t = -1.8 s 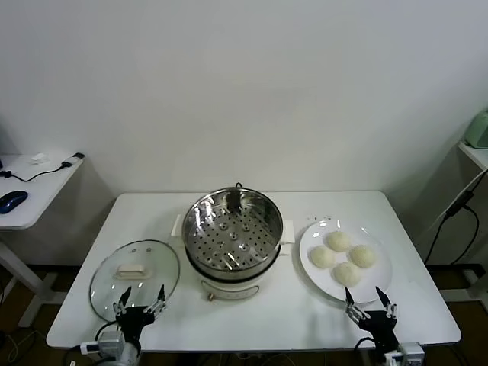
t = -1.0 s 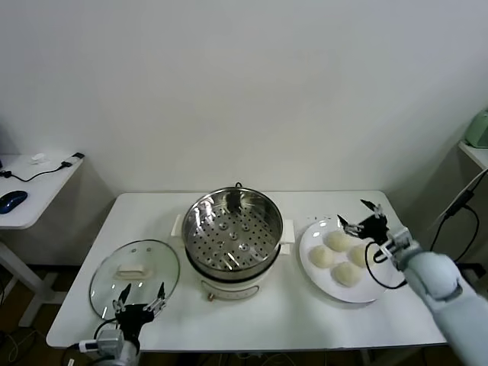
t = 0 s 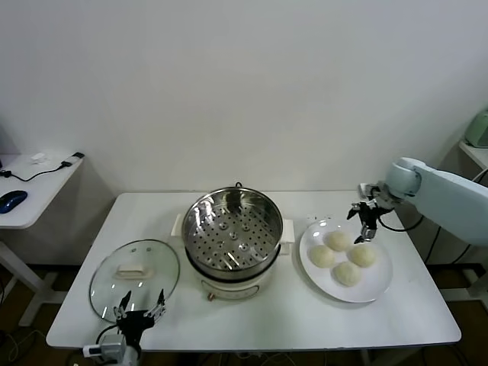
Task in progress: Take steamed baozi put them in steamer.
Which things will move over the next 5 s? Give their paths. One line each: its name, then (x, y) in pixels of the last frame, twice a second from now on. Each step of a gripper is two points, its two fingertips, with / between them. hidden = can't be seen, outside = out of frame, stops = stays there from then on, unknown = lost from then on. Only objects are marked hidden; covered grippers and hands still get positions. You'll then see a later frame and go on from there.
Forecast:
white baozi: (339, 241) (339, 241) (338, 239) (331, 224) (282, 191) (243, 199) (235, 208) (233, 213) stops
robot's right gripper: (351, 223)/(357, 247) (344, 228)/(349, 250) (341, 232)/(344, 250) (333, 207)/(339, 225) (258, 176)/(274, 193) (233, 196)/(255, 203) (229, 209)/(250, 213) (223, 206)/(250, 211) (272, 173)/(298, 187) (329, 213)/(344, 238) (330, 240)/(338, 265)

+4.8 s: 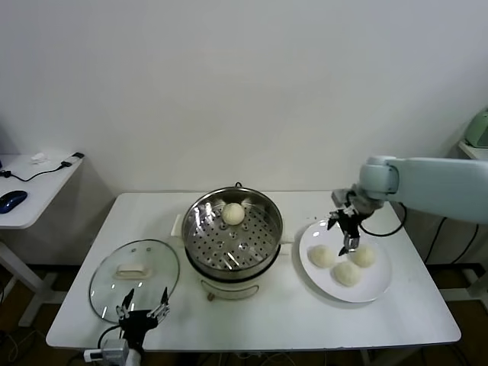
white baozi: (323, 257) (323, 255) (324, 253) (323, 222) (263, 197) (225, 212) (209, 233) stops
robot's right gripper: (332, 234)/(341, 260) (326, 243)/(331, 268) (325, 247)/(329, 267) (321, 204)/(326, 223) (254, 180)/(258, 202) (219, 211)/(222, 232) (213, 223)/(215, 243) (220, 207)/(226, 233) (312, 203)/(322, 230) (354, 246)/(363, 274) (352, 258)/(358, 286)

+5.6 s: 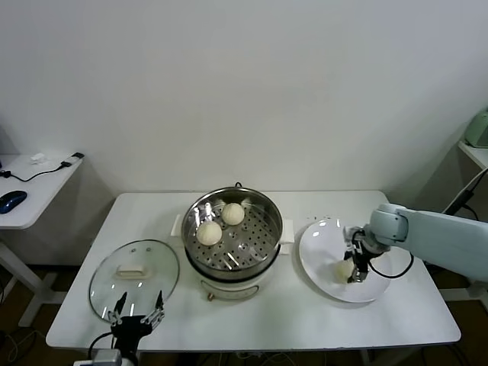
white baozi: (347, 271) (340, 241) (278, 209) (250, 221) (234, 243) (224, 257) stops
white baozi: hidden (363, 255) (363, 255) (363, 255) (363, 255) (363, 255) (363, 255) (363, 255) (363, 255) (362, 254) (348, 235)
robot's right gripper: (348, 261)/(351, 283) (343, 237)/(349, 257) (272, 189)/(288, 207) (227, 238)/(251, 245) (217, 255)/(243, 259) (217, 242)/(249, 249) (292, 192)/(315, 213) (360, 215)/(372, 240) (367, 238)/(375, 262) (363, 244)/(370, 267) (356, 232)/(362, 251)

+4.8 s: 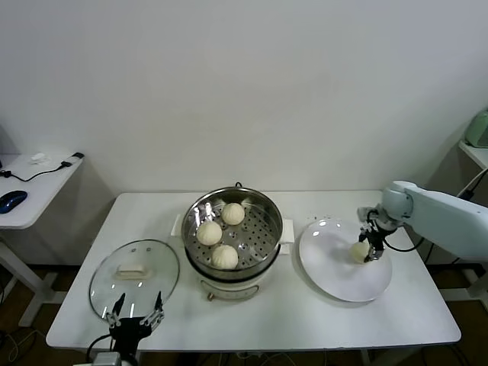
white baozi: (361, 252) (329, 209) (269, 208) (258, 227) (255, 234) stops
robot's left gripper: (123, 294)/(158, 292) (126, 289)/(161, 287) (125, 284)/(160, 283) (125, 285)/(160, 283) (125, 285)/(160, 283) (124, 281)/(160, 279) (123, 271)/(157, 268) (120, 268)/(155, 265) (102, 266)/(139, 266) (88, 258)/(119, 267) (113, 267)/(127, 280)
robot's right gripper: (363, 244)/(368, 263) (329, 202)/(335, 222) (270, 195)/(276, 216) (258, 219)/(264, 240) (255, 223)/(262, 246) (249, 196)/(253, 222) (283, 136)/(270, 160) (341, 158)/(318, 172) (373, 224)/(346, 229) (365, 256)/(338, 259) (361, 263)/(333, 265)

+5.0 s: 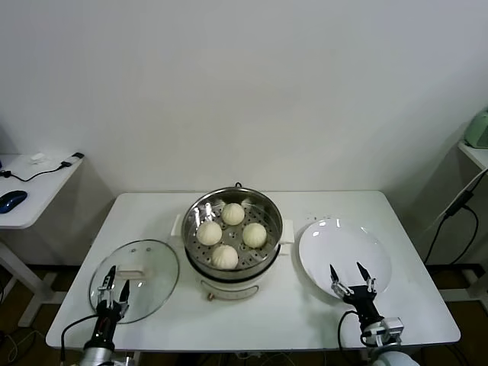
glass lid with cream handle: (134, 281) (134, 281) (134, 281) (129, 265) (124, 248) (119, 231) (172, 230) (225, 229) (238, 230) (232, 230) (232, 231)
robot's left gripper: (113, 267)/(127, 280) (116, 259)/(127, 274) (121, 258)/(127, 268) (123, 263)/(124, 265) (108, 251)/(109, 252) (98, 211)/(100, 213) (157, 200)/(158, 202) (205, 201)/(206, 203) (227, 202)/(227, 203) (223, 204)/(223, 206) (220, 204)/(221, 209)
robot's right gripper: (361, 263)/(333, 265) (358, 266)/(331, 268) (353, 267)/(326, 269) (349, 267)/(321, 270) (351, 267)/(324, 271) (352, 268)/(324, 272) (350, 271)/(322, 276) (350, 273)/(322, 277) stops

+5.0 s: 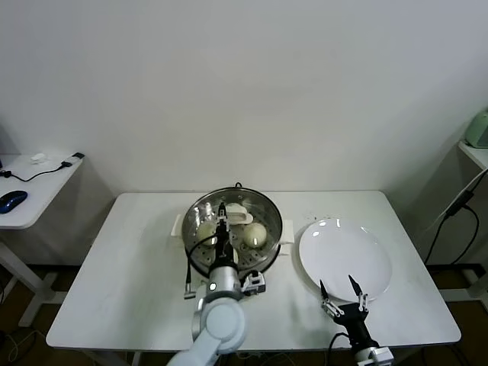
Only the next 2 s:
robot's left gripper: (220, 204)/(221, 209) (213, 198)/(222, 216) (163, 202)/(192, 218) (119, 234)/(153, 239) (122, 262)/(153, 265)
robot's right gripper: (352, 276)/(323, 280) (349, 276)/(321, 281) (359, 270)/(329, 272) (368, 268)/(338, 268) (369, 270)/(339, 269)

